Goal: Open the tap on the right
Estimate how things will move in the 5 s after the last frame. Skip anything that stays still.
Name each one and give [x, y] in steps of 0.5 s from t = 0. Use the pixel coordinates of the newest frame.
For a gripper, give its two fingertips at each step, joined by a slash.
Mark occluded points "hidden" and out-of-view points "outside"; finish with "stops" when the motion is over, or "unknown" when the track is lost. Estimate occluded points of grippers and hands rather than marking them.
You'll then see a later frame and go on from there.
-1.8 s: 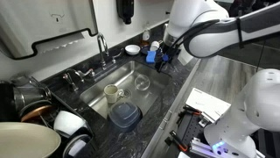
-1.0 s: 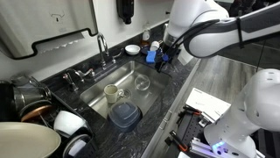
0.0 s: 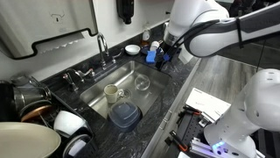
gripper: [168, 60]/[159, 69] [163, 52]/[159, 63] [155, 45]/[156, 56] [154, 45]/[155, 56] [147, 41]/[153, 52] [138, 35]/[146, 44] [130, 33]/[137, 42] [129, 37]/[136, 46] [128, 38]/[135, 46] [127, 42]/[133, 50] [125, 44]/[131, 53]

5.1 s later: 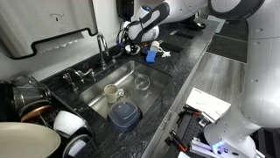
gripper: [125, 45]/[130, 53] [123, 48]/[128, 57] [126, 51]/[132, 58] [123, 44]/[129, 52] [122, 47]/[128, 55] [121, 52]/[128, 58] [123, 54]/[130, 59] [122, 56]/[130, 60] [124, 52]/[131, 57] [125, 47]/[132, 52] [123, 50]/[132, 56]

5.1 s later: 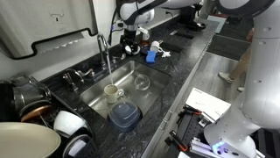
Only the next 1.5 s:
gripper: [124, 51]/[132, 56] [124, 50]/[132, 56] [125, 50]/[127, 57] [127, 49]/[125, 56]

